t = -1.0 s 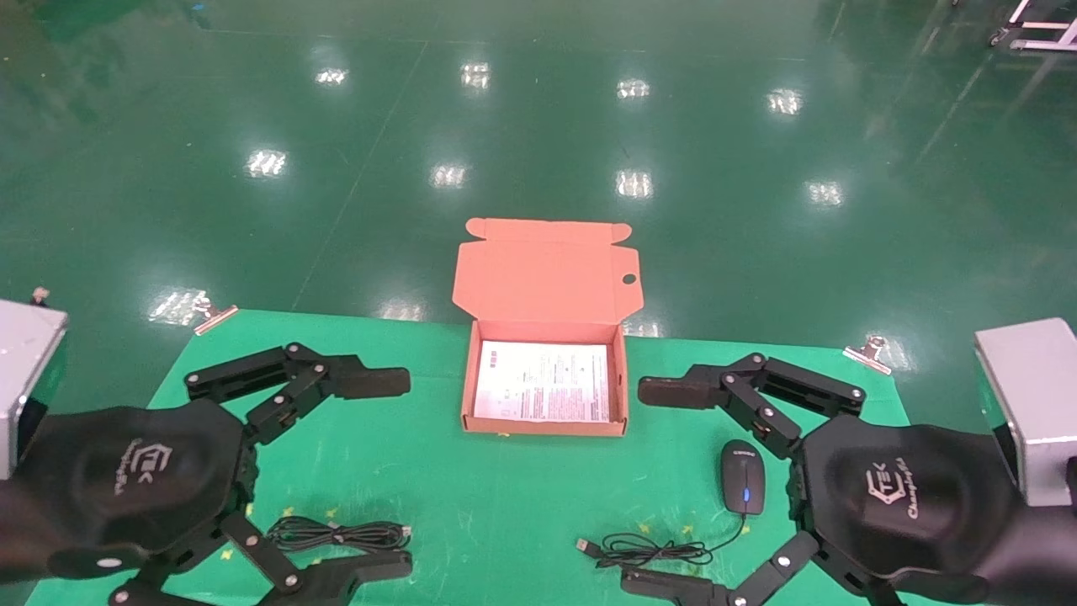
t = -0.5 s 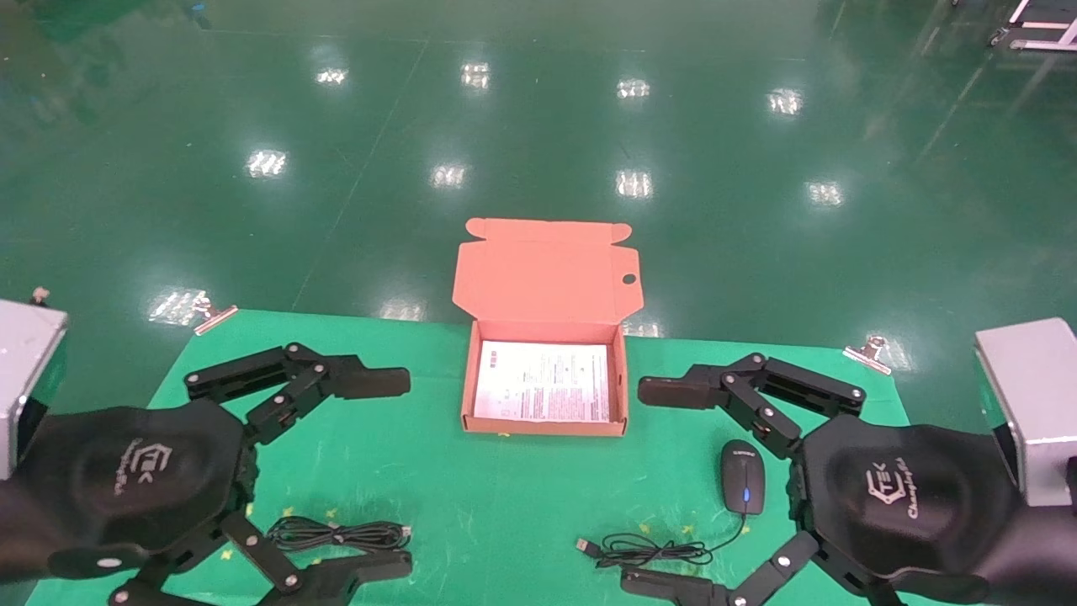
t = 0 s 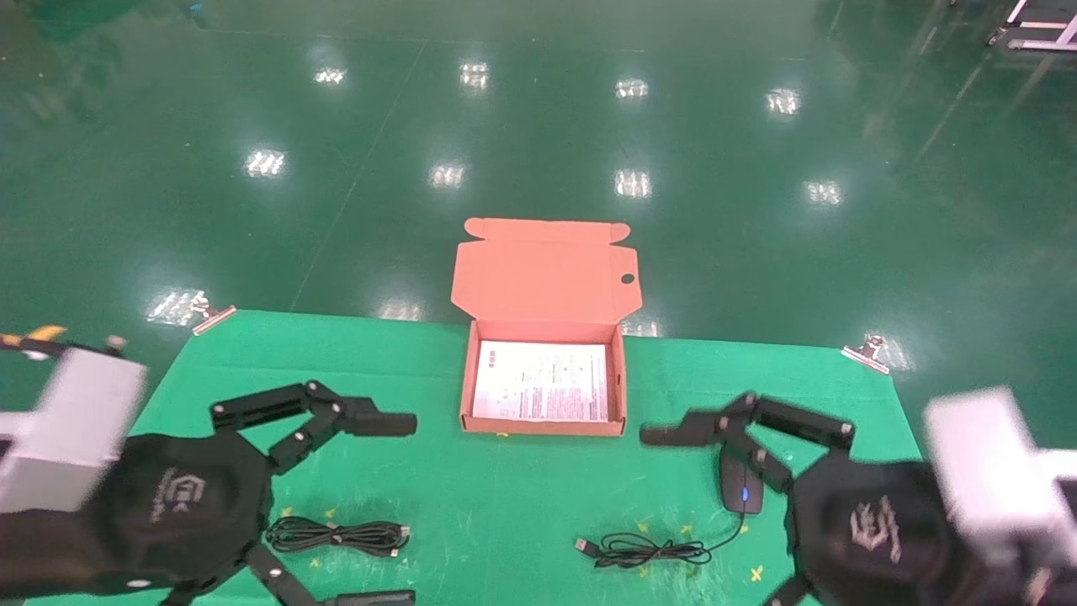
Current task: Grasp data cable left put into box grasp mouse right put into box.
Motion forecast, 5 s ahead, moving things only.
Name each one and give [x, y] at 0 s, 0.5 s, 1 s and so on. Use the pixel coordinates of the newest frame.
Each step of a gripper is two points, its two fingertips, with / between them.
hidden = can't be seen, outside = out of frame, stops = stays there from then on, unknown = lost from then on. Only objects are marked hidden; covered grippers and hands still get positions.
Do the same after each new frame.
coiled black data cable: [340, 535] [340, 535] [340, 535] [340, 535] [340, 535] [340, 535] [340, 536] [340, 535] [346, 501] [366, 364] [386, 227]
black wired mouse: [742, 476] [742, 476] [742, 476] [742, 476] [742, 476] [742, 476] [742, 476] [742, 476] [729, 451] [664, 323] [600, 196]
robot's left gripper: [403, 588]/[409, 450] outside/[389, 510] [319, 586]/[351, 505] [327, 583]/[346, 508] [341, 568]/[350, 500] [334, 570]/[342, 504] [335, 567]/[343, 508] [341, 556]/[346, 520] [344, 542]/[345, 529] [338, 415]/[339, 407] [376, 239]/[375, 230]
robot's right gripper: outside/[653, 472] outside/[683, 552] outside/[722, 557] outside/[710, 544] [718, 602]/[689, 533] [707, 591]/[681, 525] [704, 587]/[681, 527] [697, 576]/[683, 539] [691, 561]/[687, 549] [701, 399]/[700, 394] [611, 145]/[612, 139]

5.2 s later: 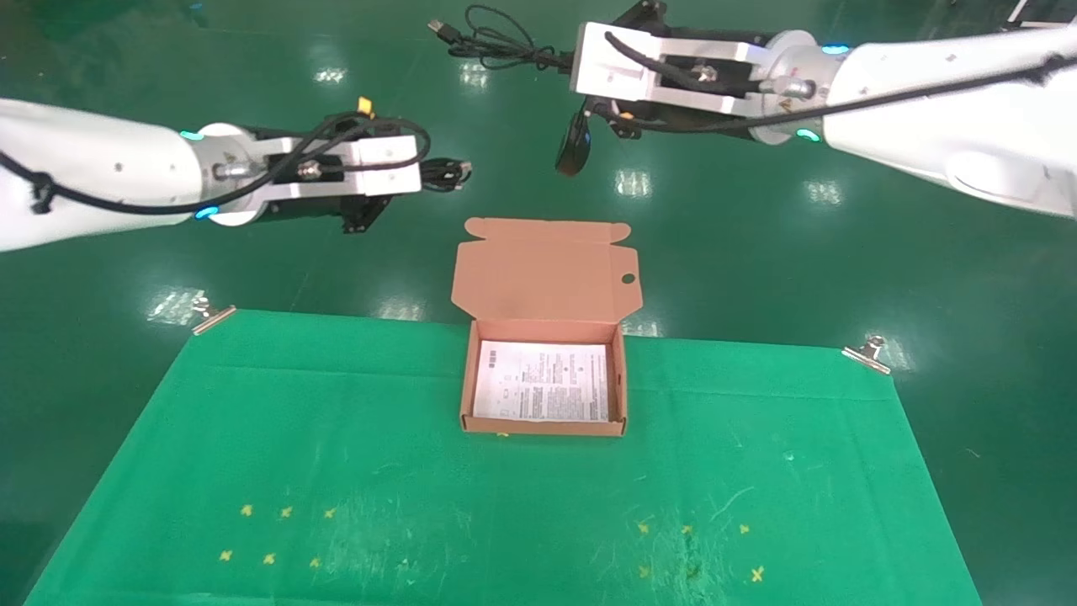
coiled black data cable: [394, 172] [348, 203] [303, 235] [284, 247] [293, 250] [362, 277] [482, 335] [538, 368] [541, 362] stops
black wired mouse: [574, 145] [565, 222] [556, 299] [538, 364] [522, 401] stops
robot's left gripper: [388, 205]/[388, 196] [364, 214]/[363, 206] [291, 253]/[291, 245] [276, 260]/[276, 253] [278, 261]/[277, 253] [358, 285]/[358, 277] [484, 340]/[485, 334] [532, 373]/[533, 366] [530, 368]/[532, 358] [507, 275]/[510, 246] [488, 322]/[483, 270]
robot's right gripper: [577, 106]/[578, 99] [543, 148]/[544, 143] [522, 229]/[522, 224] [521, 316]/[522, 312] [546, 350]/[547, 346] [571, 353]/[575, 342] [651, 312]/[662, 279] [685, 318]/[707, 257] [686, 322]/[711, 254] [693, 253]/[715, 176] [682, 288]/[701, 210]

